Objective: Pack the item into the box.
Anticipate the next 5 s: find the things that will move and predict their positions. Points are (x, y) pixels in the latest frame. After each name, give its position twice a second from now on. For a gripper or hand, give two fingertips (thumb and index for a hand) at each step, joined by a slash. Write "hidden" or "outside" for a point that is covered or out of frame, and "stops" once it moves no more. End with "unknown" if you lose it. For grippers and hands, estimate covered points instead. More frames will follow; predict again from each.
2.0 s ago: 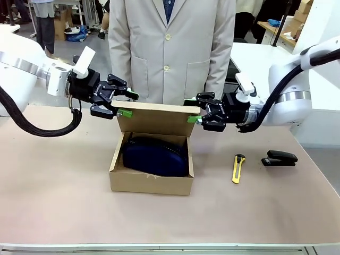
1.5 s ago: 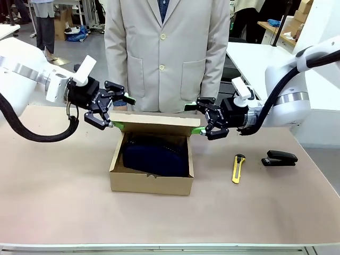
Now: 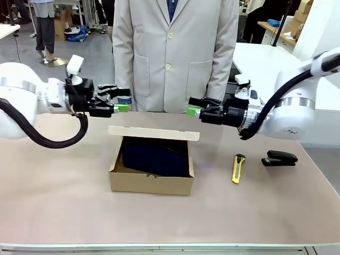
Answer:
brown cardboard box: (152, 161) (152, 162) (152, 163) (152, 163) (152, 163) (152, 163) (152, 163) (153, 160) (155, 153) (156, 146) (156, 144)
hand on the left: (132, 116)/(128, 123) (134, 117)/(130, 124) (134, 118)/(130, 124) (133, 118)/(130, 124) (130, 119)/(126, 125) (126, 120)/(123, 126) (131, 112)/(127, 117) (136, 106)/(134, 110) (144, 100)/(145, 109) (152, 94)/(156, 108) (124, 127)/(142, 148)
hand on the right: outside (206, 116)/(209, 123) (206, 116)/(209, 123) (205, 116)/(208, 123) (201, 116)/(204, 123) (198, 115)/(201, 123) (195, 110)/(197, 116) (193, 111)/(194, 120) (191, 122)/(192, 138) (188, 132)/(191, 156) (170, 109)/(173, 127)
robot's left gripper: (128, 108)/(130, 92) (122, 143)/(133, 124) (120, 158)/(133, 140) (109, 143)/(122, 125) (44, 108)/(62, 105) (39, 102)/(56, 103) stops
robot's right gripper: (188, 102)/(186, 110) (181, 131)/(182, 145) (178, 144)/(179, 159) (190, 126)/(193, 139) (262, 131)/(276, 129) (272, 132)/(286, 129) stops

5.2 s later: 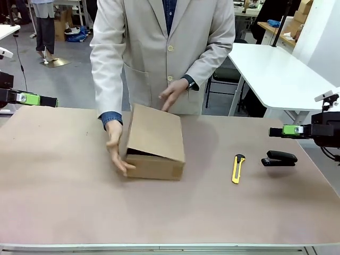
brown cardboard box: (156, 144) (159, 145) (161, 145) (162, 146) stops
hand on the left: (109, 145)/(134, 168) (119, 129)/(136, 146) (129, 114)/(137, 124) (132, 113)/(138, 122) (134, 115)/(139, 124) (135, 118)/(140, 126) (134, 118)/(136, 126) (134, 118)/(132, 126) (132, 118)/(129, 126) stops
hand on the right: (160, 96)/(164, 110) (168, 109)/(174, 120) (175, 122)/(183, 129) (177, 123)/(183, 130) (178, 122)/(180, 128) (178, 120)/(176, 126) (185, 118)/(185, 125) (192, 117)/(194, 124) (196, 116)/(199, 123) stops

